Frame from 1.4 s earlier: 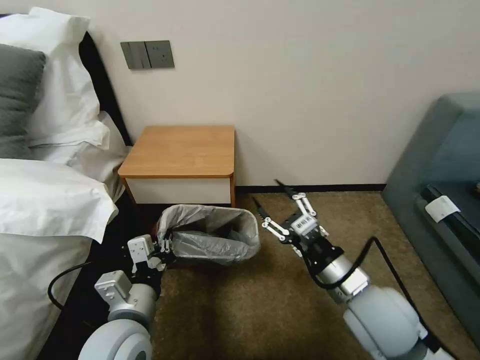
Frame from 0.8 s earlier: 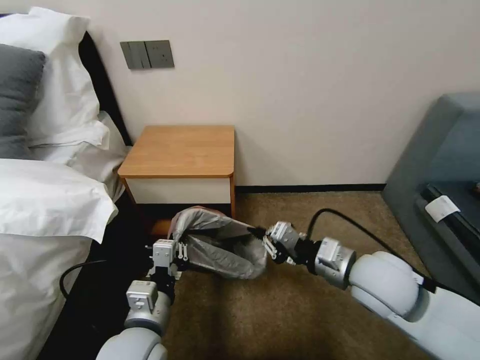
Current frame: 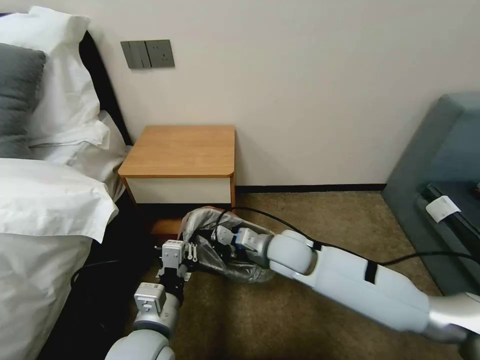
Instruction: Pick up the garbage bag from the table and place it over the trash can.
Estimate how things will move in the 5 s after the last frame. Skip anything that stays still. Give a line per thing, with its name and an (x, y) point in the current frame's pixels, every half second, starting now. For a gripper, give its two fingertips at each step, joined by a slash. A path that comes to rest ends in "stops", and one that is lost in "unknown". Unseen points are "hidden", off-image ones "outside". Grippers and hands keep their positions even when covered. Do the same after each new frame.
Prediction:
gray garbage bag: (225, 245) (230, 244) (227, 243) (219, 242) (227, 258) (237, 272) (240, 277) stops
rectangular trash can: (223, 246) (228, 245) (226, 244) (218, 243) (227, 261) (237, 277) (240, 282) stops
robot's left gripper: (189, 226)/(194, 227) (196, 224)/(200, 225) (194, 224)/(198, 225) (178, 228)/(183, 228) (187, 246)/(190, 245) (194, 265)/(198, 264) (197, 267)/(200, 266) (198, 271)/(204, 267) (189, 273)/(210, 262) (159, 241)/(192, 238) (161, 238)/(192, 239)
robot's right gripper: (207, 240)/(207, 240) (204, 240)/(204, 241) (203, 240)/(203, 240) (227, 233)/(227, 234) (271, 192)/(261, 198) (321, 197)/(291, 198) (314, 199)/(279, 202) (312, 201)/(277, 205) (313, 201)/(278, 205) (317, 213)/(281, 219) (324, 235)/(288, 237)

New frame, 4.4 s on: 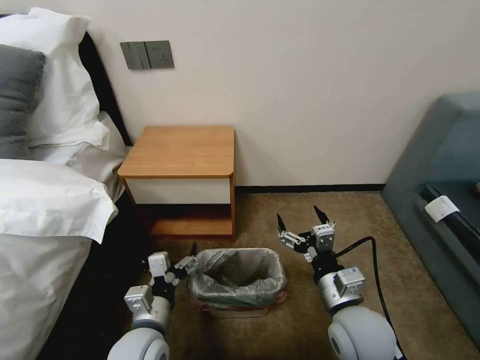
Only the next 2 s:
robot's left gripper: (164, 251)/(196, 244) (162, 238)/(193, 239) stops
robot's right gripper: (315, 208)/(279, 215) (321, 234)/(286, 236) stops

